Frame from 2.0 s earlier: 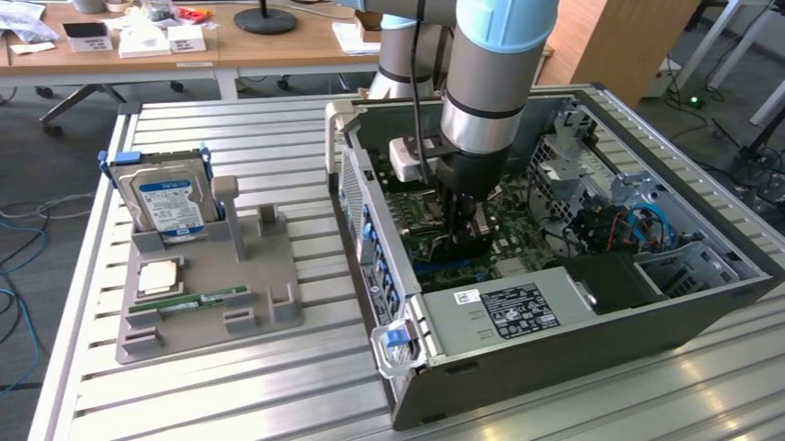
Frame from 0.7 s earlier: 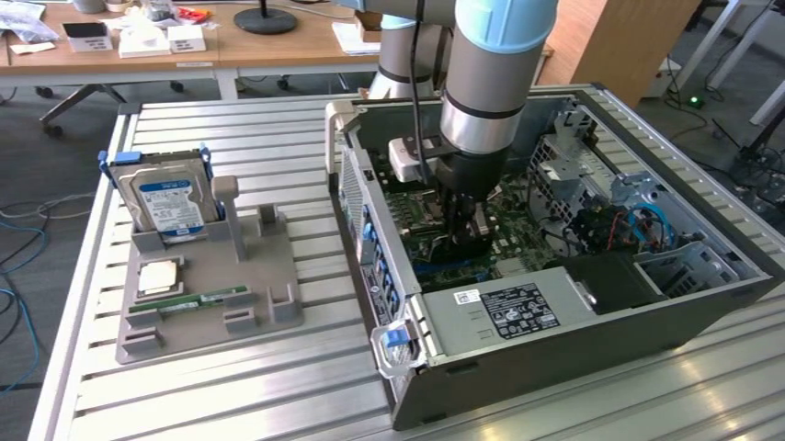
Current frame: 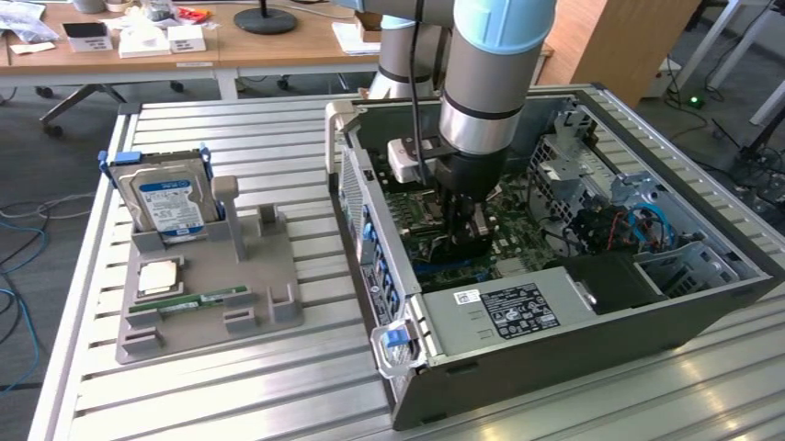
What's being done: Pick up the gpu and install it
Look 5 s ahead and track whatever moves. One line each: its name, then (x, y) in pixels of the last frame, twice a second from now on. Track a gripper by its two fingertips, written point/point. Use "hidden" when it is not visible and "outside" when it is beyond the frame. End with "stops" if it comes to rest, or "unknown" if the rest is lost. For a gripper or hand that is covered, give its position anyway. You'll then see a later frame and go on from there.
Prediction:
gripper: (447, 238)/(451, 247) (447, 238)/(451, 248) (447, 238)/(451, 248) (447, 239)/(451, 248) (446, 239)/(451, 248) (445, 235)/(453, 251) (444, 233)/(454, 253) (445, 230)/(454, 250) (447, 224)/(456, 244) (449, 214)/(460, 234) (452, 204)/(463, 224)

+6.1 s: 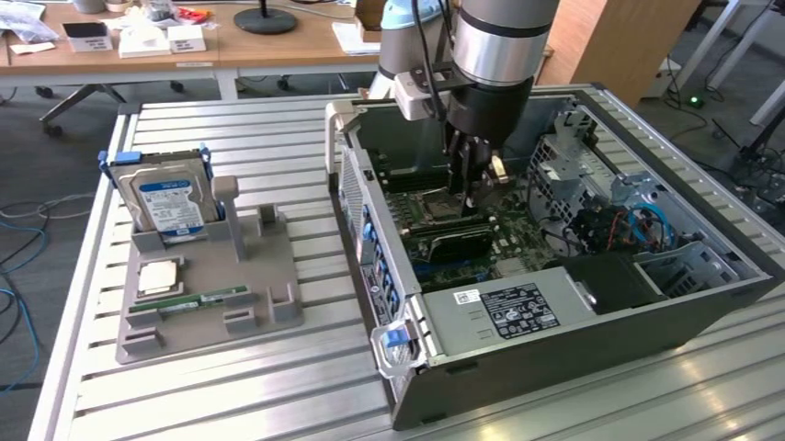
gripper: (455, 193)/(466, 213) (455, 193)/(466, 213) (455, 194)/(466, 213) (458, 200)/(463, 208) (460, 204)/(460, 204) (460, 204)/(460, 204) (460, 204)/(460, 204) (459, 204)/(459, 205) (458, 205)/(458, 205) (456, 210)/(456, 210) (455, 215)/(455, 215)

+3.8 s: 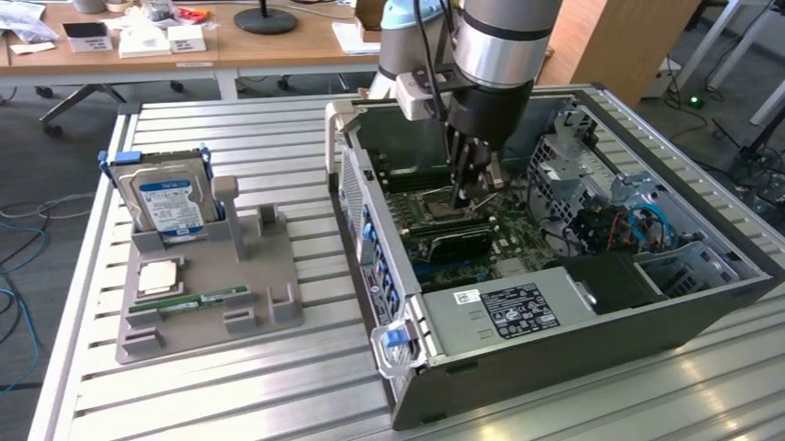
gripper: (458, 205)/(458, 205) (457, 208)/(457, 208) (455, 213)/(455, 213) (454, 217)/(454, 217) (453, 220)/(453, 220) stops

